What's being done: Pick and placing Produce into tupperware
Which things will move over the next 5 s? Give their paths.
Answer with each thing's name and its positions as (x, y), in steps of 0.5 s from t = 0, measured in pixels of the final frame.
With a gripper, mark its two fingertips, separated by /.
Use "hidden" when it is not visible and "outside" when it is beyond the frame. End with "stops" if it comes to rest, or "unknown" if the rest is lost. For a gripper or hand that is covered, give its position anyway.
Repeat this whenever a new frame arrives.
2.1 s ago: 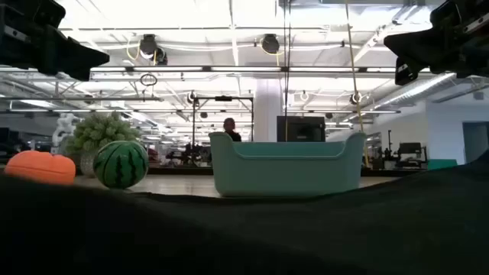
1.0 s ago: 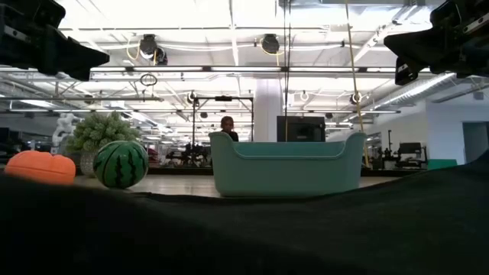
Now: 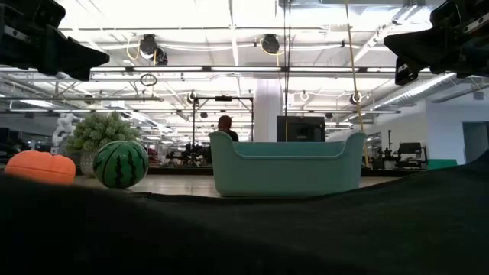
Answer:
robot's left gripper: (107, 59)/(106, 58) (107, 59)/(106, 58) (108, 51)/(106, 50) (107, 33)/(106, 31) (113, 57)/(111, 55) (126, 17)/(125, 15) outside outside outside outside (148, 18)/(147, 16)

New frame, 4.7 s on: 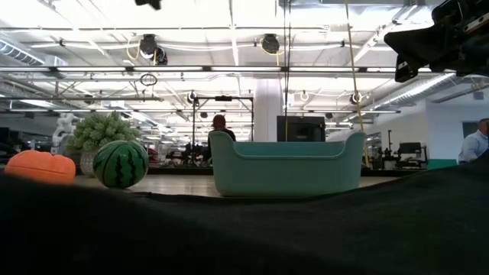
robot's left gripper: (158, 12)/(158, 10) (147, 18)/(146, 16) (150, 17)/(150, 15) (151, 20)/outside (164, 37)/(139, 9) (155, 87)/(123, 65) (152, 91)/(122, 69) (174, 79)/(126, 86) (160, 107)/(107, 128) (172, 81)/(128, 97) (168, 65)/(172, 30)

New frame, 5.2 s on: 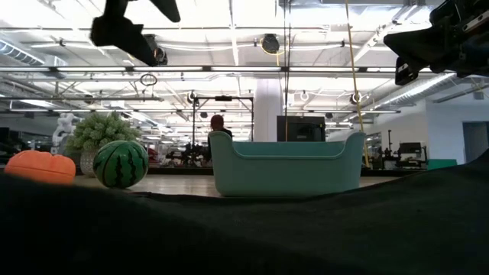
toy watermelon: (121, 164) (121, 164) (121, 164) (121, 164) (121, 164) (121, 164) (121, 164) (124, 164) (138, 164) (144, 165) (146, 165)
robot's left gripper: (158, 65)/(179, 23) (144, 74)/(177, 37) (152, 76)/(188, 38) (115, 109)/(163, 85) (119, 133)/(163, 116) (110, 128)/(146, 112) (112, 129)/(154, 114) (105, 131)/(152, 120) (110, 145)/(158, 138) (116, 162)/(164, 157) (118, 178)/(164, 177)
robot's right gripper: (385, 54)/(385, 54) (386, 54)/(386, 54) (386, 54)/(386, 54) (385, 57)/(385, 57) (384, 62)/(384, 62) (384, 62)/(384, 62) (384, 62)/(384, 62) (384, 65)/(384, 65) (384, 65)/(384, 65) (382, 70)/(382, 70) (381, 72)/(381, 72)

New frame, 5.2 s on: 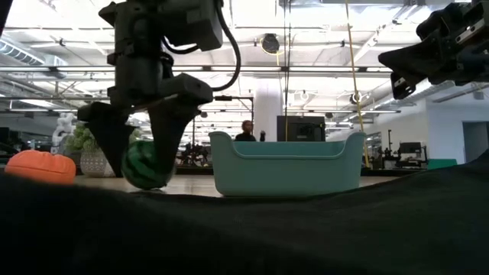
toy watermelon: (148, 165) (153, 164) (170, 126) (195, 63) (221, 15) (242, 0) (252, 0) (259, 11) (268, 38) (263, 61) (260, 79)
robot's left gripper: (123, 178)/(166, 175) (133, 178)/(163, 174) (138, 173)/(168, 167) (170, 107)/(195, 86) (223, 21)/outside (242, 11)/outside outside (255, 5)/outside (274, 48)/(270, 31) (264, 92)/(258, 81) (255, 98)/(247, 84)
robot's right gripper: (380, 73)/(380, 73) (380, 72)/(380, 72) (380, 72)/(380, 72) (380, 70)/(380, 70) (380, 68)/(380, 68) (380, 68)/(380, 68) (380, 62)/(380, 62) (382, 45)/(382, 45) (381, 50)/(381, 50) (380, 53)/(380, 53) (379, 59)/(379, 59)

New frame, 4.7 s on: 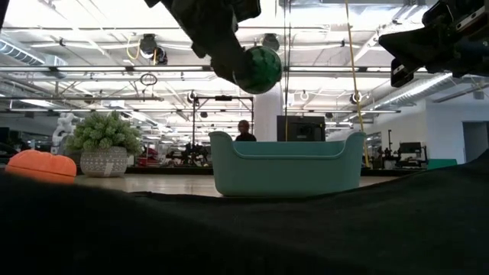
toy watermelon: (258, 70) (262, 86) (266, 93) (267, 101) (269, 115) (271, 130) (273, 142) (272, 146) (267, 154) (265, 159) (267, 159)
teal plastic bin: (287, 167) (287, 167) (287, 167) (287, 167) (287, 167) (287, 167) (286, 167) (285, 167) (272, 166) (265, 166) (265, 166)
robot's left gripper: (258, 91)/(252, 78) (258, 104)/(257, 91) (252, 115)/(261, 102) (255, 120)/(275, 108) (251, 130)/(276, 116) (257, 149)/(282, 139) (260, 158)/(276, 153) (261, 160)/(274, 156) (254, 169)/(265, 168) (251, 177)/(258, 179) (254, 177)/(260, 177)
robot's right gripper: (380, 55)/(380, 55) (378, 62)/(378, 62) (378, 63)/(378, 63) (378, 64)/(378, 64) (377, 66)/(377, 66) stops

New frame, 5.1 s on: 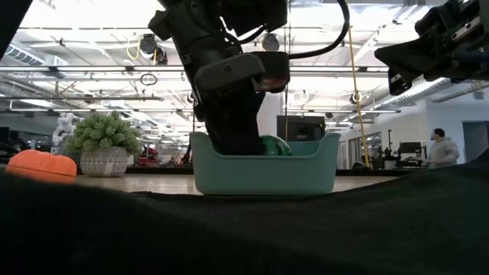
toy watermelon: (267, 159) (270, 157) (272, 159) (275, 160) (278, 160) stops
robot's left gripper: (254, 178)/(260, 177) (253, 178)/(260, 178) (259, 173)/(265, 173) (259, 159)/(264, 156) (281, 107)/(284, 94) (281, 96)/(281, 94) (269, 87)/(269, 87) (230, 3)/(230, 2) outside outside outside

